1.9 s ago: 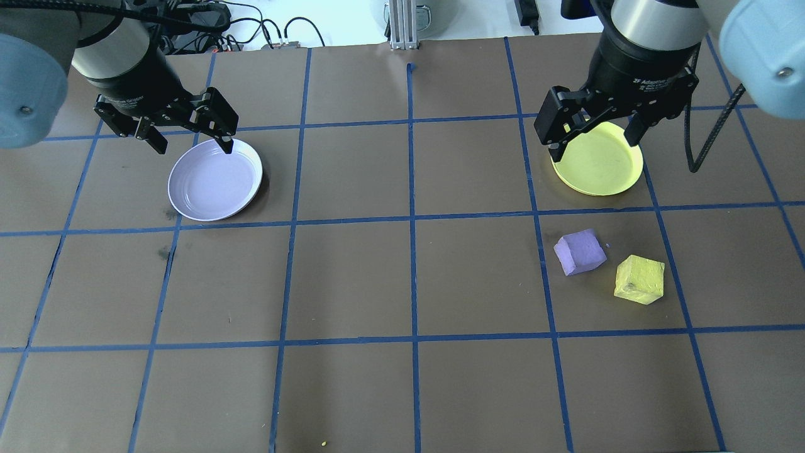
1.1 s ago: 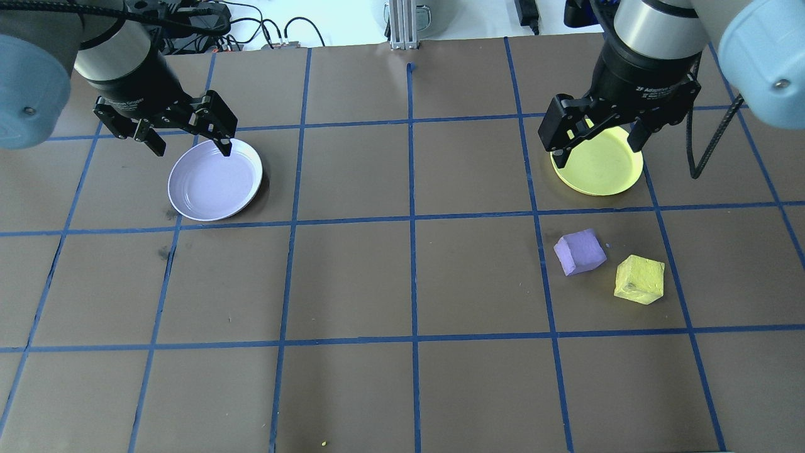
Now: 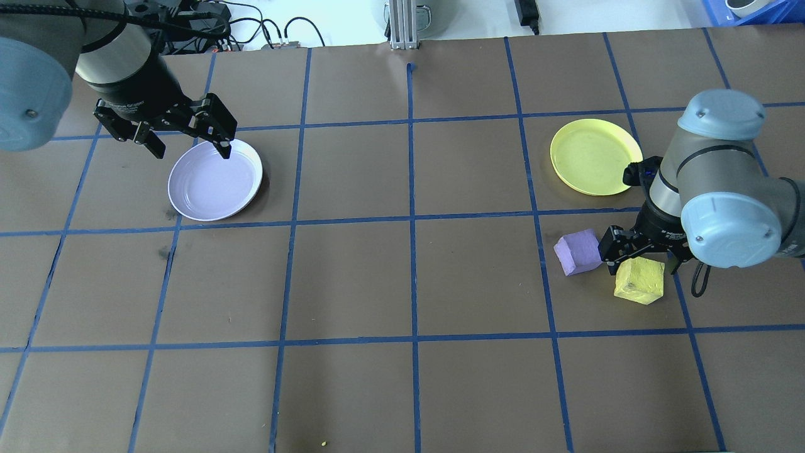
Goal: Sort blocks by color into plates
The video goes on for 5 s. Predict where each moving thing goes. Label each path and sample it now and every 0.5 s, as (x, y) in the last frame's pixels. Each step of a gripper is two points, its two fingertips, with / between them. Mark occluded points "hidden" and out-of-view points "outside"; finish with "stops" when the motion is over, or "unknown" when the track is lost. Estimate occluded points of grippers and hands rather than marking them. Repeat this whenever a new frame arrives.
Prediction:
yellow block: (639, 279) (639, 279) (639, 279) (639, 263) (633, 215) (613, 171) (590, 159) (584, 161) stops
purple block: (580, 252) (580, 252) (580, 252) (580, 252) (580, 252) (580, 252) (580, 252) (580, 252) (580, 252) (576, 251) (529, 250)
robot's left gripper: (163, 152)/(225, 152) (165, 152)/(227, 151) (165, 151)/(226, 151) (161, 143)/(223, 143) stops
robot's right gripper: (617, 277)/(668, 276) (623, 279)/(670, 277) (630, 282)/(663, 280) (635, 273)/(657, 271) (625, 202)/(644, 200) (590, 149)/(636, 141) (587, 150)/(632, 143) (551, 199)/(596, 191) (566, 255)/(587, 248) (573, 262)/(578, 261) (478, 252)/(486, 251)

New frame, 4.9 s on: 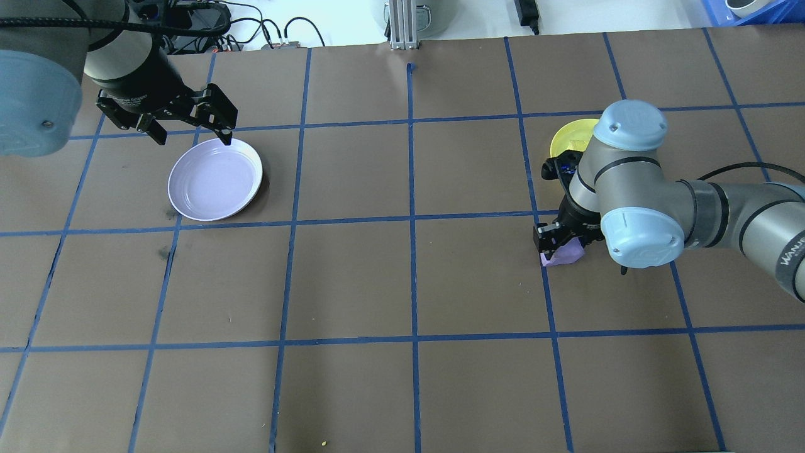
purple block: (561, 245) (439, 262) (353, 272) (353, 269) (353, 269) (353, 269) (353, 269) (353, 269) (353, 269) (353, 269) (328, 238)
robot's left gripper: (166, 139)/(227, 140) (166, 140)/(227, 140) (166, 143)/(227, 143) (169, 147)/(229, 146) (214, 193)/(270, 178) (284, 241)/(333, 216) (306, 259)/(352, 236) (315, 267)/(360, 244) (327, 272)/(365, 252) (353, 270)/(353, 270) (345, 263)/(345, 263)
robot's right gripper: (511, 248)/(519, 248) (385, 276)/(401, 273) (335, 285)/(384, 272) (362, 242)/(412, 233) (448, 194)/(504, 194) (532, 197)/(602, 196) (549, 187)/(624, 185) (545, 171)/(617, 169) stops

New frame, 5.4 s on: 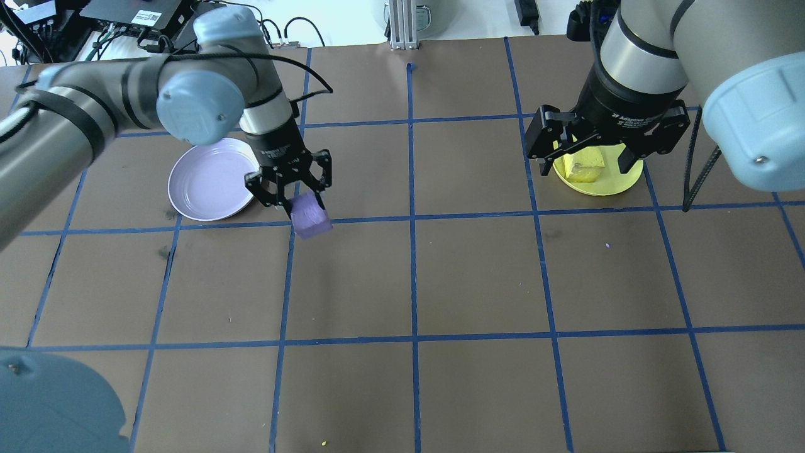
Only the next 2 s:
purple block: (309, 215) (222, 165) (203, 172) (213, 171) (219, 170)
robot's left gripper: (310, 216)/(310, 216) (217, 162)/(217, 162) (175, 166)/(219, 164) (173, 162)/(217, 159) (150, 128)/(201, 124)

